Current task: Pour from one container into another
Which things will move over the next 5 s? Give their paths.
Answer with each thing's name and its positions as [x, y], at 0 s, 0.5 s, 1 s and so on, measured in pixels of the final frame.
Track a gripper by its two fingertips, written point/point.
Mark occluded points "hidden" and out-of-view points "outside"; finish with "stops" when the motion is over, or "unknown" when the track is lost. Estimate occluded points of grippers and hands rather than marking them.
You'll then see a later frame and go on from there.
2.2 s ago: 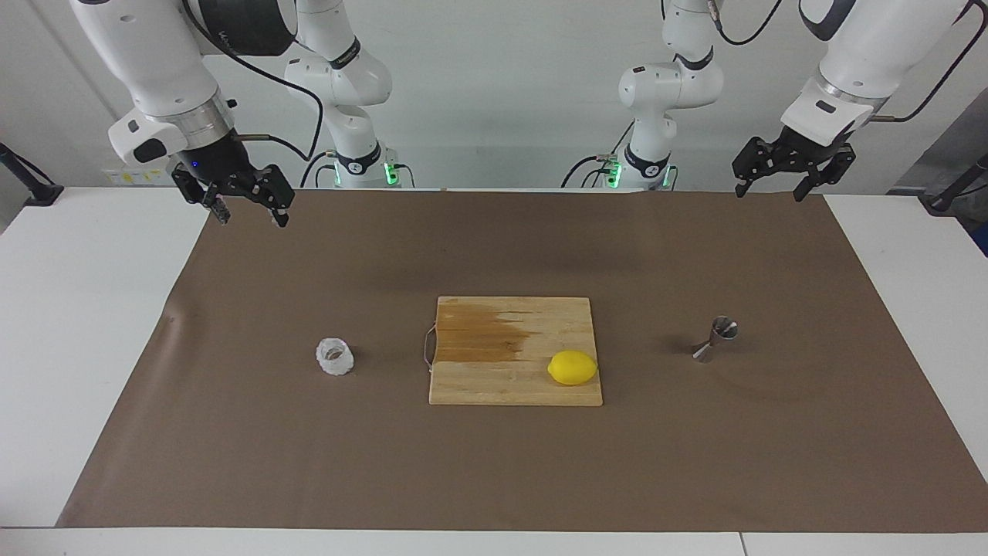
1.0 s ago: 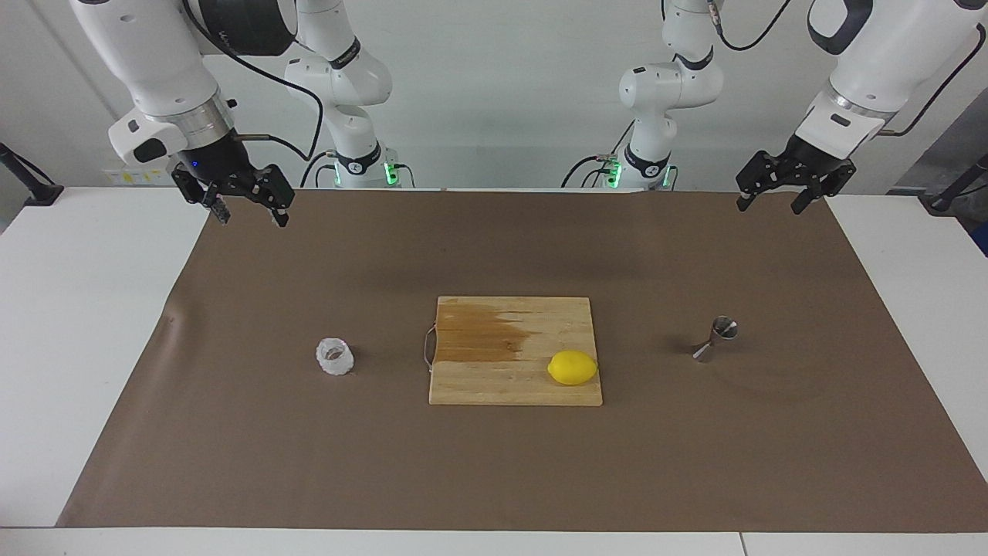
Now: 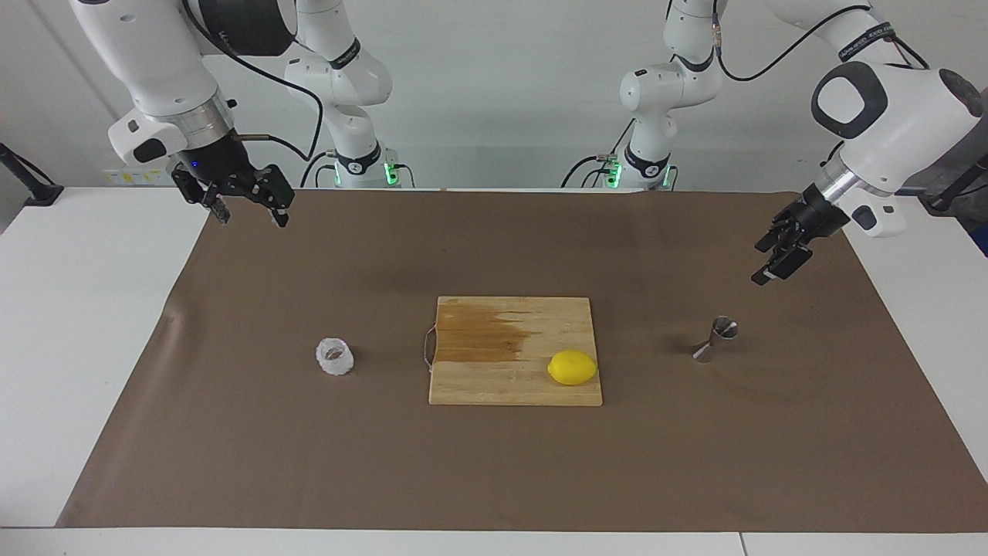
robot's left gripper: [760, 281]/[761, 251] [768, 303]/[744, 269] [773, 291]/[747, 257] [780, 283]/[754, 248] [798, 306]/[756, 274] [768, 327]/[725, 299] [756, 331]/[713, 306] [749, 336]/[704, 313] stops

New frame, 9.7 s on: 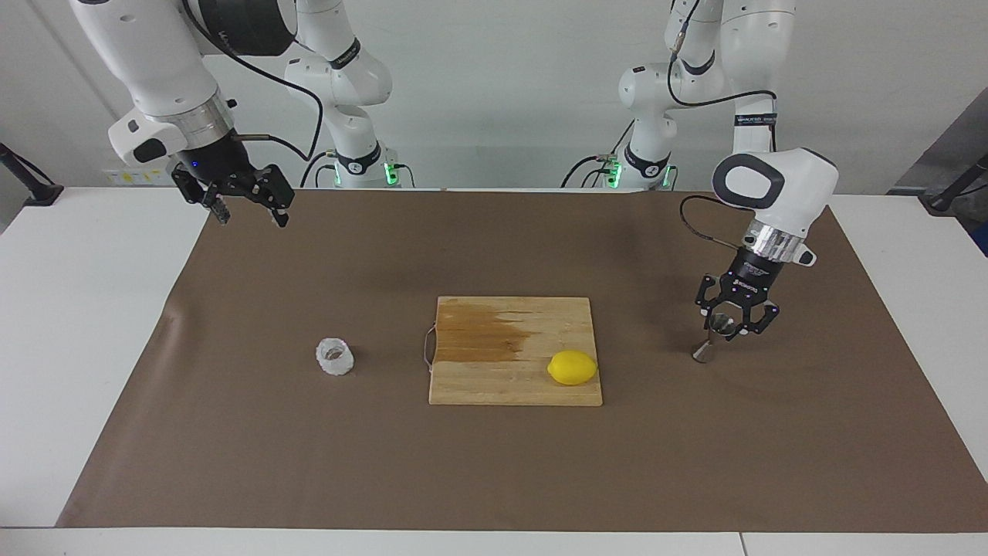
metal jigger: [712, 338] [713, 338] [715, 337] [676, 334] [609, 319] [542, 306] [493, 312] [468, 322] [459, 322] stops
robot's left gripper: [730, 342]/[708, 331] [730, 341]/[709, 331] [731, 343]/[710, 332] [689, 341]/[669, 328] [622, 327]/[604, 311] [546, 305]/[531, 289] [496, 319]/[481, 302] [464, 330]/[449, 315] stops

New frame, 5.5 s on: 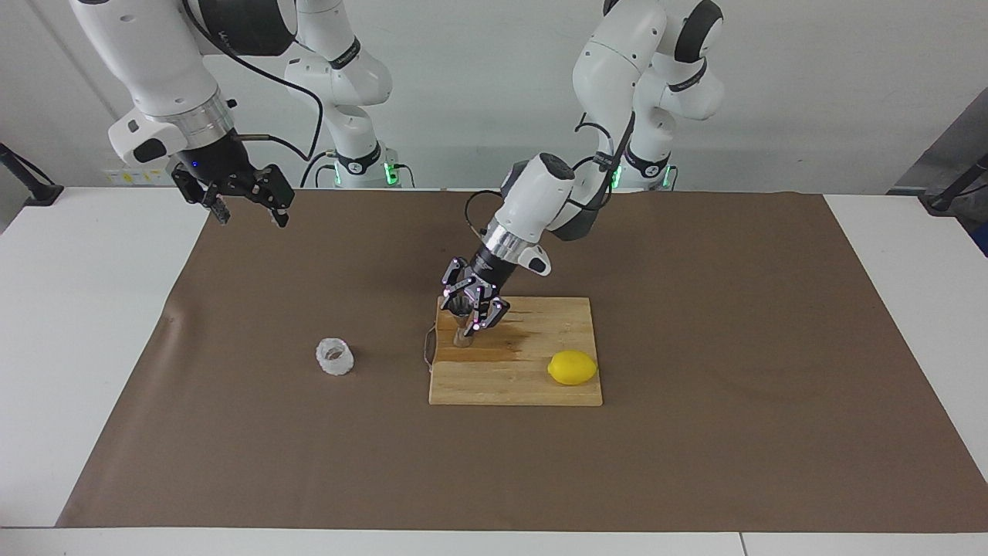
robot's left gripper: [466, 335]/[444, 311] [470, 333]/[442, 303] [502, 316]/[471, 282] [565, 326]/[541, 291] [645, 340]/[627, 303] [718, 330]/[714, 298] [783, 295]/[801, 276] [760, 262]/[812, 257] [736, 242]/[788, 241] stops
robot's right gripper: [228, 219]/[283, 222] [228, 219]/[283, 222] [228, 219]/[283, 222] [231, 223]/[288, 214] [233, 272]/[284, 245] [256, 323]/[289, 286] [284, 357]/[306, 319] [318, 378]/[335, 340] [333, 379]/[349, 341] [333, 383]/[349, 347] [340, 377]/[349, 357]

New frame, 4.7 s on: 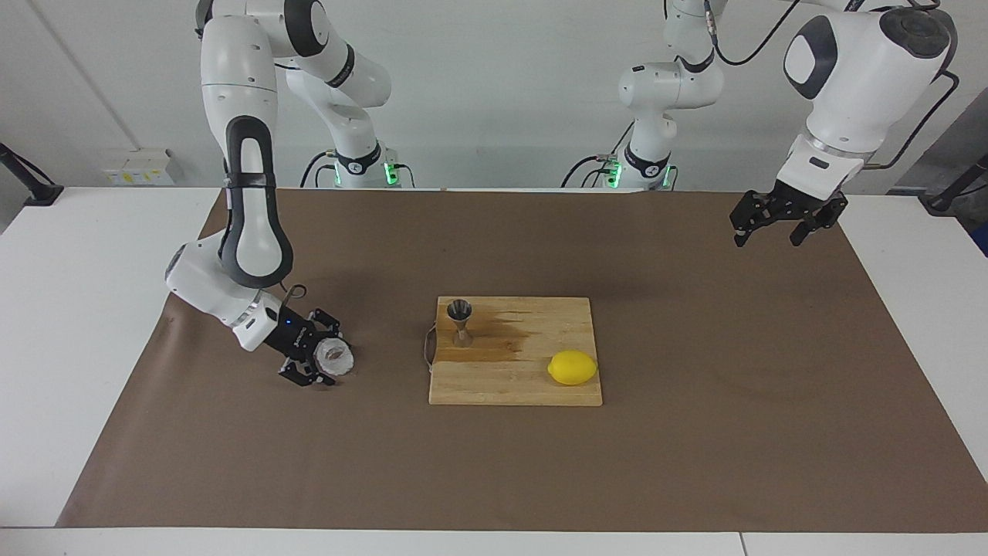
small clear glass cup: [335, 357] [341, 355] [378, 322] [407, 310] [425, 306] [435, 303] [433, 306] [434, 306] [434, 306] [435, 303] [436, 298]
robot's right gripper: [334, 382]/[349, 350] [346, 375]/[355, 354] [385, 338]/[395, 316] [401, 331]/[410, 310] [416, 327]/[425, 307] [424, 325]/[429, 307] [428, 325]/[430, 308] [428, 325]/[429, 308] [428, 324]/[430, 308] [428, 324]/[430, 307] [432, 316]/[437, 299]

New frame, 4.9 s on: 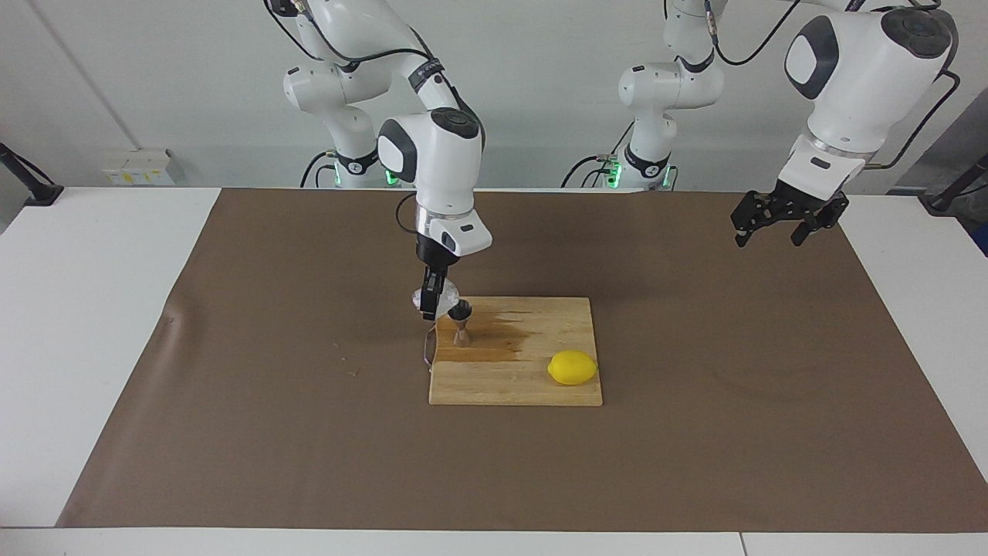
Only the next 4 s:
small clear glass cup: [437, 298] [434, 297] [399, 309] [363, 327] [338, 342] [331, 351] stops
robot's right gripper: [429, 319]/[434, 302] [423, 319]/[429, 300] [389, 330]/[398, 310] [355, 349]/[364, 329] [341, 363]/[350, 344] [330, 372]/[343, 344] [328, 357]/[350, 321] [308, 317]/[342, 286] [295, 293]/[341, 281]

